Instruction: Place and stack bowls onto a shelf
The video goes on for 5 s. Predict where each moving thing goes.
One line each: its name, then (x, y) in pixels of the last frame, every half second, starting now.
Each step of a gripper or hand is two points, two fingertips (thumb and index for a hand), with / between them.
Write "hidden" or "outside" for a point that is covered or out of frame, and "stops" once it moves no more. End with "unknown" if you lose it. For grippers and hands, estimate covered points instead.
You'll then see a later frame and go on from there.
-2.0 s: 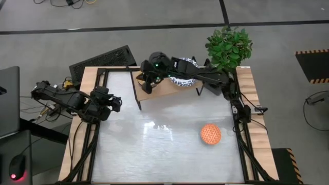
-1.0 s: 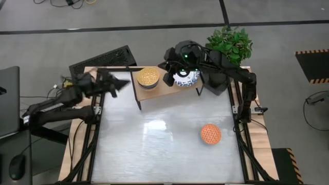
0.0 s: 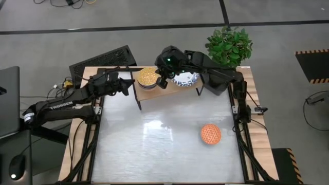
robot's right gripper: (156, 72)/(156, 71) (155, 70)/(155, 70) (155, 70)/(155, 70) (155, 71)/(155, 70) (156, 73)/(156, 73) (156, 76)/(156, 76) (158, 78)/(158, 78) (161, 79)/(161, 78) (161, 78)/(162, 77) stops

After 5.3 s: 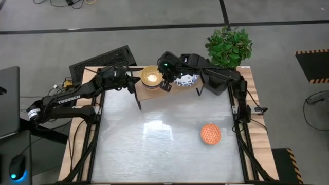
orange patterned bowl: (211, 134) (211, 134) (211, 134) (211, 134) (211, 134) (211, 134) (211, 134) (211, 134) (207, 132) (193, 110) (176, 77)
robot's left gripper: (140, 78)/(140, 78) (140, 78)/(140, 78) (142, 78)/(142, 78) (141, 80)/(141, 80) (129, 81)/(129, 82) (121, 87)/(122, 89) (121, 89)/(122, 91) stops
robot's right gripper: (163, 77)/(163, 77) (161, 70)/(161, 69) (161, 67)/(161, 67) (162, 69)/(162, 69) (183, 99)/(184, 97) (207, 122)/(213, 116) (217, 132)/(222, 127) (216, 132)/(221, 128) (216, 132)/(217, 131) (200, 105)/(200, 104) (178, 74)/(178, 74)

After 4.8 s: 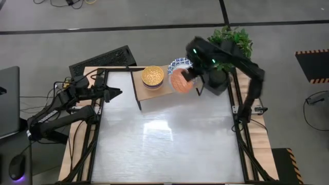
orange patterned bowl: (181, 81) (167, 70) (158, 68) (154, 70) (154, 73) stops
robot's left gripper: (120, 90)/(122, 91) (120, 89)/(122, 90) (119, 89)/(121, 90) (118, 88)/(121, 89) (118, 88)/(121, 89) (118, 88)/(121, 89) (118, 88)/(121, 89) (118, 88)/(121, 89) (108, 76)/(108, 78) (86, 73)/(84, 80) (99, 85)/(97, 90)
robot's right gripper: (187, 78)/(188, 78) (171, 69)/(171, 69) (161, 63)/(161, 62) (160, 66)/(160, 66) (159, 70)/(160, 70) (158, 70)/(160, 69) (157, 71)/(160, 68) (157, 64)/(161, 61) (175, 54)/(177, 50) (208, 65)/(209, 59) (216, 78)/(215, 73)

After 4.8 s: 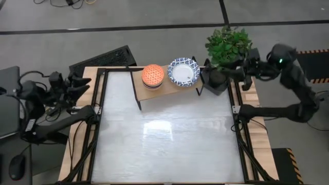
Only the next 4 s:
human hand: outside outside outside outside outside outside outside (4, 171)/(12, 170) (12, 161)/(24, 159)
robot's left gripper: (92, 79)/(90, 85) (112, 93)/(109, 97) (121, 98)/(120, 102) (126, 102)/(125, 107) (129, 104)/(128, 109) stops
robot's right gripper: (217, 71)/(217, 65) (216, 91)/(214, 87) (210, 106)/(207, 101) (208, 112)/(206, 106) (207, 113)/(205, 107) stops

